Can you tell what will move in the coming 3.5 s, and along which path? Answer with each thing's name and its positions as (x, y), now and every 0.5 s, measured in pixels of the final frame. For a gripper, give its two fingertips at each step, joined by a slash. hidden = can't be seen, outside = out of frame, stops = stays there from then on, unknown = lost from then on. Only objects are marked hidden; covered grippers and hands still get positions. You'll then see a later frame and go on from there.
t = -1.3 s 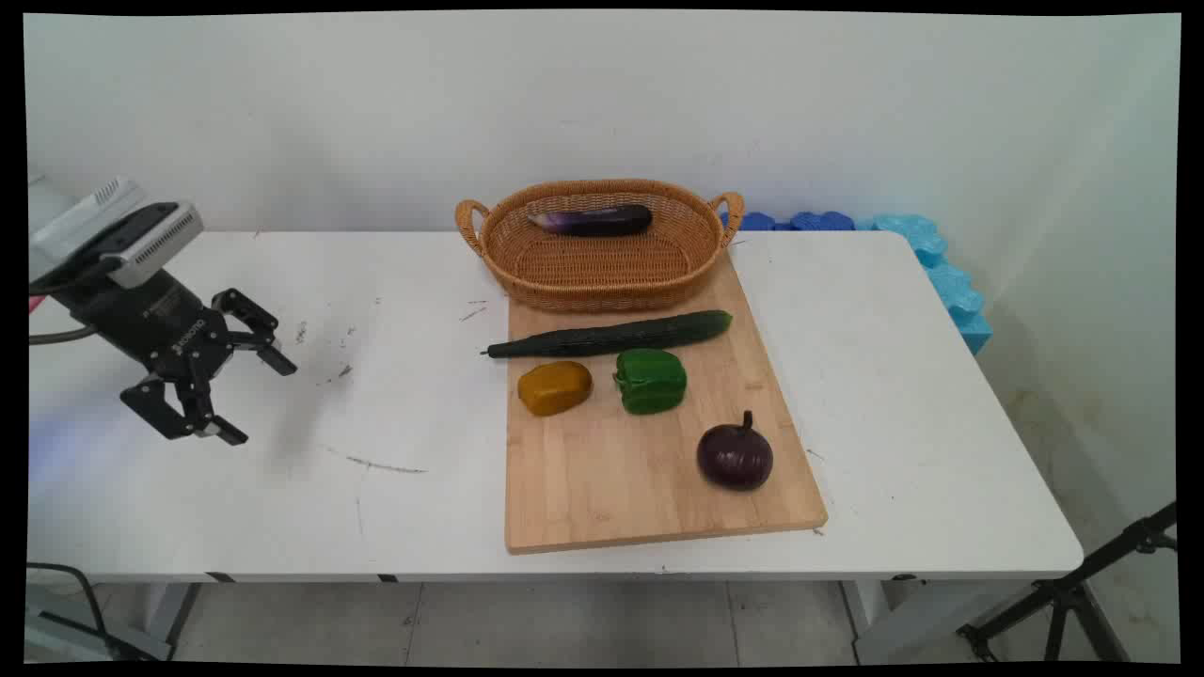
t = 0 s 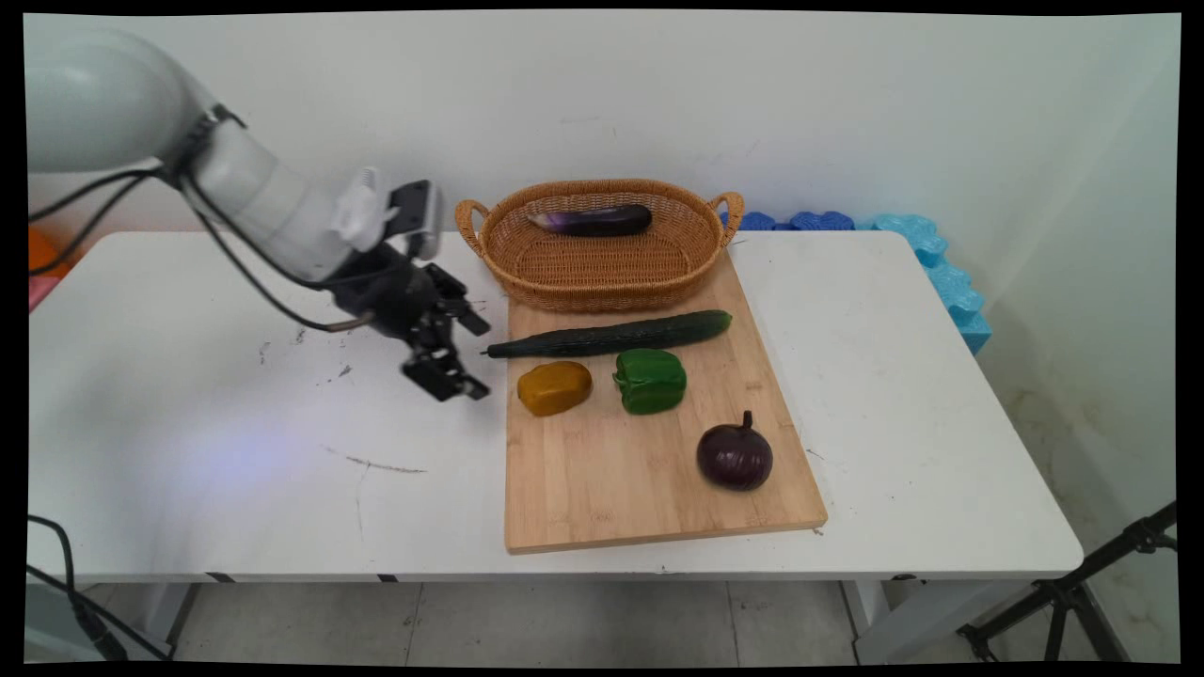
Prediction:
yellow-brown potato: (555, 387) (556, 387) (556, 386) (565, 378) (587, 343) (603, 278) (593, 223) (579, 214)
robot gripper: (485, 393)/(487, 329) (517, 396)/(516, 345) (548, 399)/(545, 360) (573, 394)/(569, 361) (594, 359)/(591, 326) (611, 295)/(607, 263) (600, 239)/(598, 208) (589, 228)/(585, 199)

